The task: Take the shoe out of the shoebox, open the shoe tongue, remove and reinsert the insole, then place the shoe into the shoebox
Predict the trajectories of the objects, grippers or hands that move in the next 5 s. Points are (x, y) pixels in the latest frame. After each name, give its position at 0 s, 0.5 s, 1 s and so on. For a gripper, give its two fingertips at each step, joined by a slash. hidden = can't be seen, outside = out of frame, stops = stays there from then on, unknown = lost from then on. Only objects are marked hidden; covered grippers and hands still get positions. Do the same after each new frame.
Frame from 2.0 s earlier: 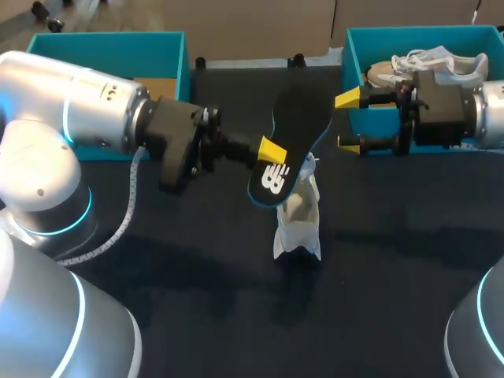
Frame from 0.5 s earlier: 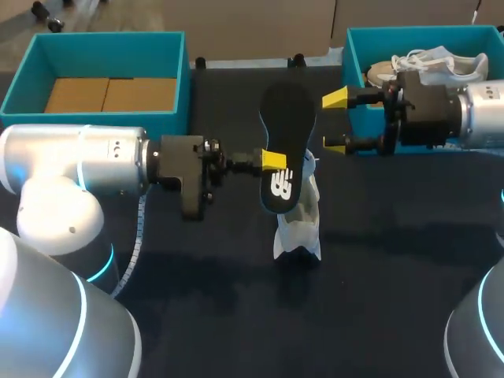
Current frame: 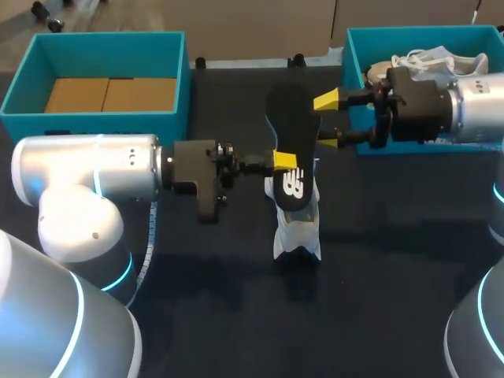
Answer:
black and blue insole: (293, 145) (297, 142) (303, 139) (304, 142) (304, 145) (304, 148) (303, 151) (302, 154) (300, 156) stops
robot's left gripper: (295, 163)/(295, 164) (303, 163)/(303, 164) (309, 164)/(309, 165) (310, 163)/(308, 167) (289, 154)/(280, 173) (271, 147)/(255, 173) (270, 140)/(247, 168) (275, 125)/(244, 154) (280, 110)/(243, 141) (295, 114)/(249, 139) (307, 115)/(256, 135)
robot's right gripper: (314, 108)/(315, 135) (308, 115)/(309, 133) (305, 121)/(305, 128) (304, 128)/(304, 130) (306, 132)/(306, 134) (306, 135)/(306, 137) (304, 138)/(304, 140) (303, 142)/(303, 143) (300, 145)/(301, 147) stops

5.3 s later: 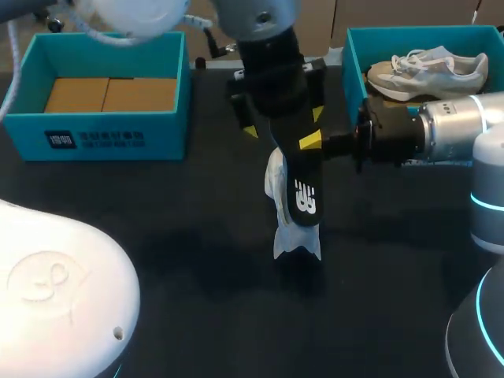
robot's left gripper: (310, 117)/(258, 132) (311, 122)/(259, 132) (310, 124)/(259, 133) (312, 121)/(261, 131) (310, 116)/(261, 134) (301, 118)/(254, 143) (287, 129)/(242, 156) (278, 133)/(239, 165) (268, 136)/(235, 167) (256, 132)/(237, 165) (255, 125)/(250, 156)

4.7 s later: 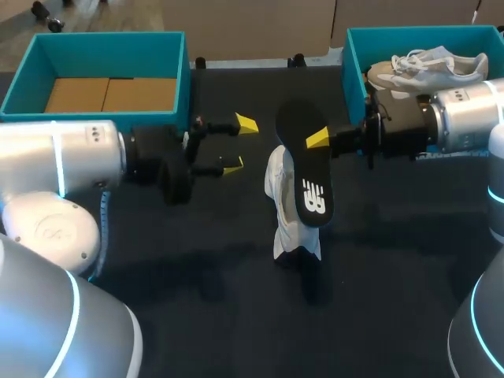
black and blue insole: (307, 160) (304, 161) (304, 164) (301, 165) (295, 165) (289, 165) (287, 165) (287, 169) (285, 172) stops
robot's left gripper: (255, 129)/(242, 161) (255, 124)/(254, 154) (258, 122)/(254, 153) (260, 121)/(258, 154) (272, 120)/(270, 153) (281, 128)/(280, 142) (285, 136)/(284, 141) (286, 141)/(286, 143) (285, 147)/(285, 149) stops
robot's right gripper: (307, 146)/(307, 148) (305, 147)/(305, 148) (304, 151)/(304, 152) (302, 149)/(302, 150) (290, 149)/(291, 151) (285, 151)/(285, 152) (285, 151)/(286, 153) (290, 148)/(292, 161) (316, 142)/(324, 170) (331, 147)/(340, 162) (332, 154)/(344, 165)

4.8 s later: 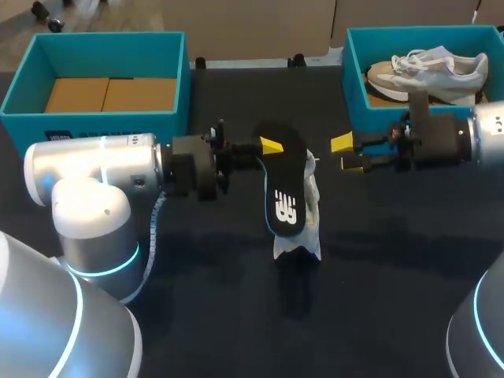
black and blue insole: (283, 176) (285, 174) (280, 167) (275, 161) (273, 163) (276, 169) (282, 177) (287, 185) (291, 190) (293, 195) (297, 200)
robot's left gripper: (282, 150)/(282, 153) (286, 152)/(286, 155) (284, 158)/(284, 162) (276, 162)/(277, 165) (278, 169)/(278, 172) (281, 173)/(281, 176) (286, 181)/(286, 184) (290, 190)/(290, 193) (292, 191)/(292, 194) (294, 196)/(294, 199) (299, 202)/(299, 205)
robot's right gripper: (332, 149)/(341, 164) (333, 156)/(348, 153) (333, 163)/(349, 145) (337, 197)/(349, 164) (335, 196)/(348, 161) (336, 213)/(341, 171) (335, 220)/(334, 179) (331, 219)/(326, 179) stops

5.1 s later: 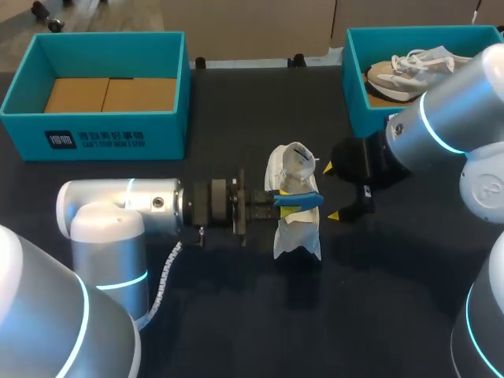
black and blue insole: (298, 202) (298, 204) (298, 206) (299, 208) (300, 209) (300, 211) (301, 212) (302, 213) (302, 213) (302, 213) (299, 207)
robot's left gripper: (300, 203)/(300, 206) (300, 203)/(300, 206) (300, 204)/(300, 207) (299, 203)/(299, 206) (299, 204)/(299, 207) (300, 205)/(300, 208) (299, 202)/(299, 208) (300, 191)/(300, 208) (300, 192)/(300, 211) (293, 197)/(292, 210) (289, 205)/(289, 207)

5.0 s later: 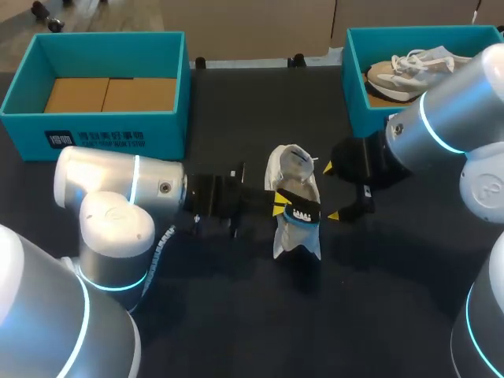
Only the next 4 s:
robot's left gripper: (289, 205)/(289, 207) (286, 201)/(286, 203) (289, 200)/(288, 207) (295, 197)/(293, 209) (297, 206)/(296, 209) (295, 206)/(295, 208) (301, 198)/(299, 211) (300, 207)/(298, 213) (297, 203)/(297, 205)

